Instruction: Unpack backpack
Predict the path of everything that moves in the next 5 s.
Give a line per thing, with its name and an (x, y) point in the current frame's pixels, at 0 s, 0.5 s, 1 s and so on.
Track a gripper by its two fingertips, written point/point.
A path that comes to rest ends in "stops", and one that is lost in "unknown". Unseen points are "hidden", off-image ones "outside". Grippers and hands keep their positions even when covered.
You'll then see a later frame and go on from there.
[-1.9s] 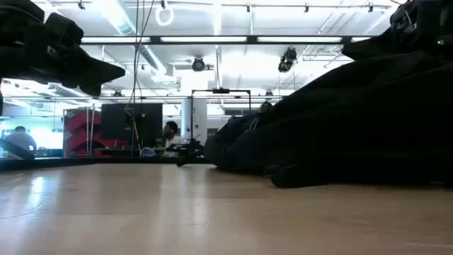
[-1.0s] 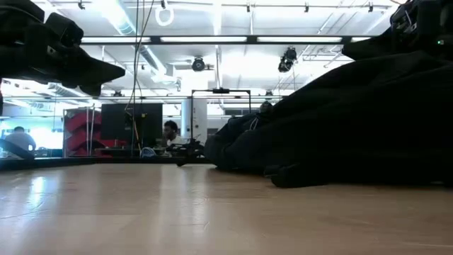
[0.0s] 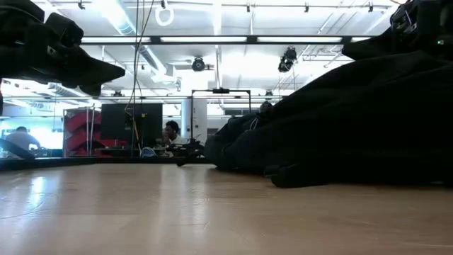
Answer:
robot's right gripper: (342, 48)/(342, 50) (342, 49)/(342, 50) (342, 49)/(342, 50) (342, 48)/(342, 50) (342, 48)/(342, 50) (342, 49)/(342, 50) (343, 45)/(342, 46) (349, 13)/(348, 15) (334, 0)/(332, 2) (340, 1)/(335, 6) (365, 57)/(347, 64)

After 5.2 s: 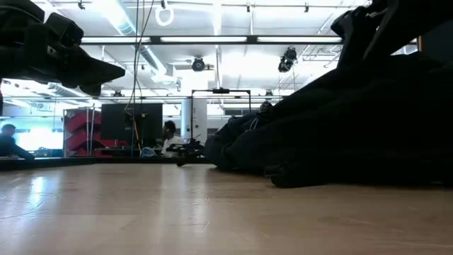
black backpack: (347, 130) (347, 136) (348, 135) (350, 124) (350, 119) (350, 119) (350, 119) (350, 119) (350, 119) (349, 120) (330, 128)
robot's left gripper: (125, 71)/(125, 71) (125, 71)/(125, 71) (125, 71)/(125, 71) (127, 49)/(126, 49) (125, 36)/(125, 36) (140, 48)/(140, 48) (200, 59)/(200, 59) (230, 98)/(223, 110) (245, 105)/(241, 126) (257, 120)/(255, 135) (245, 126)/(245, 126)
robot's right gripper: (364, 65)/(341, 71) (355, 94)/(341, 97) (371, 115)/(371, 115) outside outside (326, 4)/(326, 4) outside outside outside outside (406, 114)/(406, 114)

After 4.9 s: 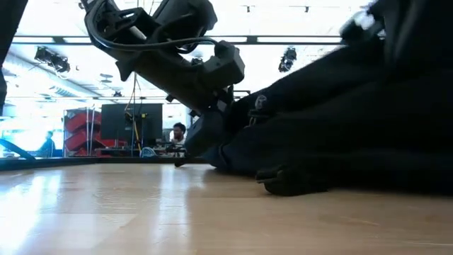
black backpack: (343, 126) (276, 135) (294, 127) (301, 126) (275, 130) stops
robot's left gripper: (250, 125)/(250, 126) (217, 124)/(217, 124) (218, 115)/(218, 115) (220, 113)/(220, 113) (220, 114)/(220, 114) (221, 113)/(221, 113) (221, 113)/(221, 113) (221, 113)/(221, 113) (209, 99)/(208, 103) (222, 32)/(215, 31) (243, 105)/(242, 120)
robot's right gripper: (403, 73)/(403, 73) (379, 124)/(379, 124) (350, 76)/(350, 77) (331, 73)/(329, 73) (330, 58)/(328, 59) (280, 35)/(275, 41) (300, 104)/(296, 102) (303, 115)/(303, 114) (311, 117)/(311, 117) (311, 117)/(311, 117) (299, 95)/(299, 95)

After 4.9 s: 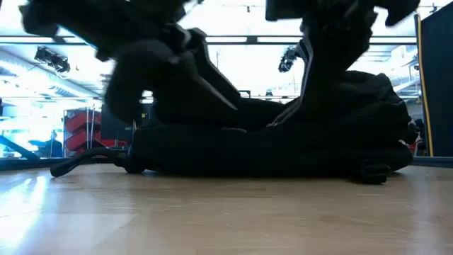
black backpack: (275, 130) (275, 129) (278, 127) (278, 130) (267, 125) (254, 122) (239, 123) (229, 124) (222, 126) (211, 122) (201, 121)
robot's left gripper: (240, 97)/(238, 112) (247, 111)/(249, 125) (261, 98)/(265, 108) (266, 132)/(269, 148) (263, 139)/(263, 140) (228, 115)/(228, 115) (204, 135)/(204, 135) (185, 138)/(185, 138) (185, 141)/(185, 141) (171, 118)/(171, 118) (171, 109)/(168, 109)
robot's right gripper: (305, 106)/(305, 106) (279, 65)/(279, 65) (273, 62)/(273, 62) (265, 60)/(265, 60) (303, 66)/(303, 66) (425, 78)/(425, 78) (390, 69)/(390, 69) (347, 92)/(347, 92) (318, 94)/(318, 94) (305, 81)/(305, 81) (293, 82)/(293, 83)

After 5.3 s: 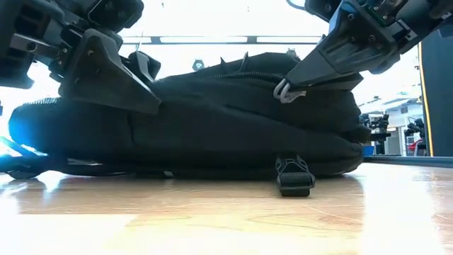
robot's left gripper: (175, 107)/(166, 106) (169, 62)/(150, 52) (166, 38)/(143, 22) outside outside outside (235, 3)/(228, 3) (241, 13)/(235, 15) (242, 18)/(238, 22) (246, 35)/(243, 44) (248, 31)/(247, 39)
robot's right gripper: (288, 83)/(288, 83) (287, 82)/(287, 82) (285, 83)/(285, 83) (283, 80)/(283, 80) (283, 79)/(283, 79) stops

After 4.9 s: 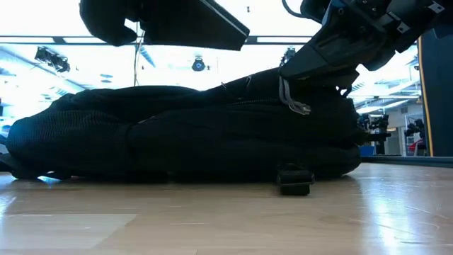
black backpack: (193, 130) (193, 130) (193, 130) (193, 130) (193, 132) (195, 133) (195, 133) (195, 133) (196, 131) (192, 129) (176, 119)
robot's left gripper: (248, 32)/(247, 39) (249, 30)/(249, 37) (249, 30)/(248, 37) (260, 52)/(262, 66) (265, 76)/(269, 99) (266, 95)/(267, 108) (267, 101)/(267, 102) (268, 102)/(268, 102) (271, 97)/(271, 97) (269, 89)/(269, 89) (233, 51)/(233, 51)
robot's right gripper: (282, 77)/(282, 77) (283, 75)/(283, 75) (282, 75)/(282, 75) (282, 75)/(282, 76) (282, 75)/(282, 75) (282, 75)/(282, 76) (282, 75)/(281, 76) (282, 75)/(281, 76) (282, 75)/(282, 75) (282, 74)/(282, 74) (282, 86)/(282, 87)

